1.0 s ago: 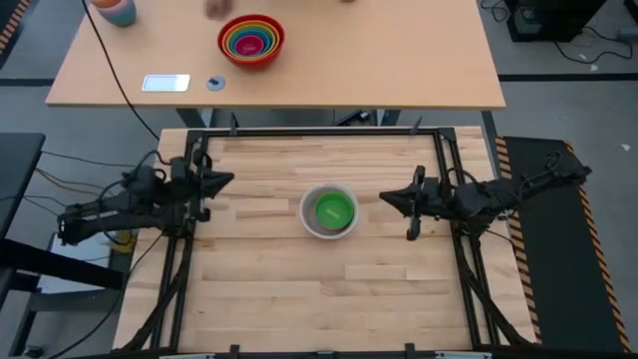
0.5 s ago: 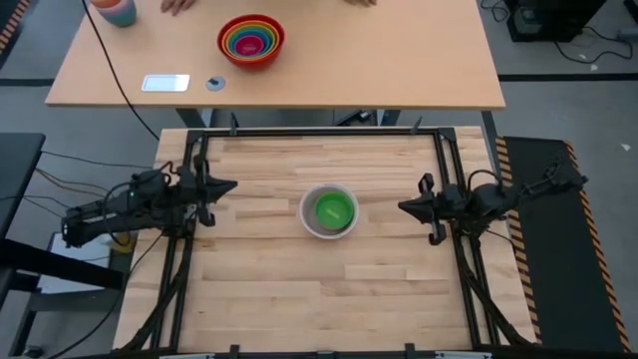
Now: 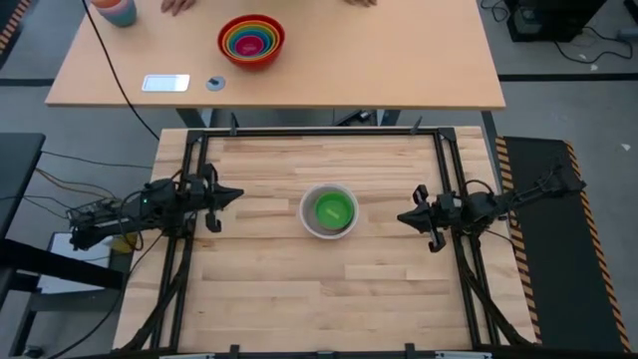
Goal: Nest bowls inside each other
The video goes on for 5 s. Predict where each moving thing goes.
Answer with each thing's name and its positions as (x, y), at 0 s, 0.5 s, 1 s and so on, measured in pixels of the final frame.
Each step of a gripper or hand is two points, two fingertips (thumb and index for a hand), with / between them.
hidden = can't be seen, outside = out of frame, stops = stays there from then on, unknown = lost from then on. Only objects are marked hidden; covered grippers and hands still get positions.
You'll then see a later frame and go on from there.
hand on the left: (194, 1)/(183, 10) (194, 1)/(183, 10) (194, 1)/(183, 10) (194, 1)/(183, 10) (194, 1)/(183, 10) (194, 1)/(183, 10) (194, 1)/(183, 10) (194, 1)/(183, 10) (194, 1)/(183, 10) (223, 10)/(211, 21) (259, 19)/(263, 16)
robot's left gripper: (244, 192)/(244, 193) (244, 194)/(244, 194) (242, 188)/(242, 188) (253, 198)/(253, 198) (249, 201)/(249, 201) (251, 207)/(251, 207) stops

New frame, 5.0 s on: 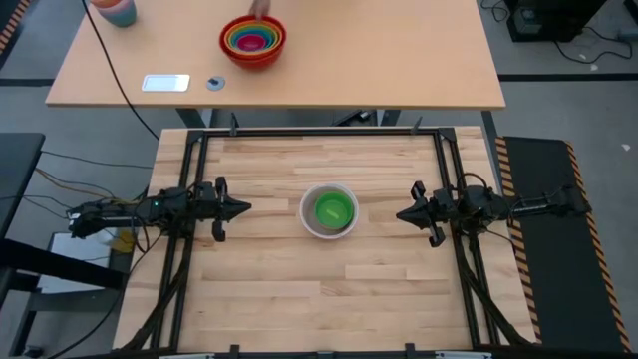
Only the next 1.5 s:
stack of rainbow bowls: (252, 41) (314, 29) (358, 29) (379, 27)
hand on the left: (259, 19)/(263, 16) (318, 6)/(322, 4) (366, 7)/(371, 5) (392, 6)/(398, 4)

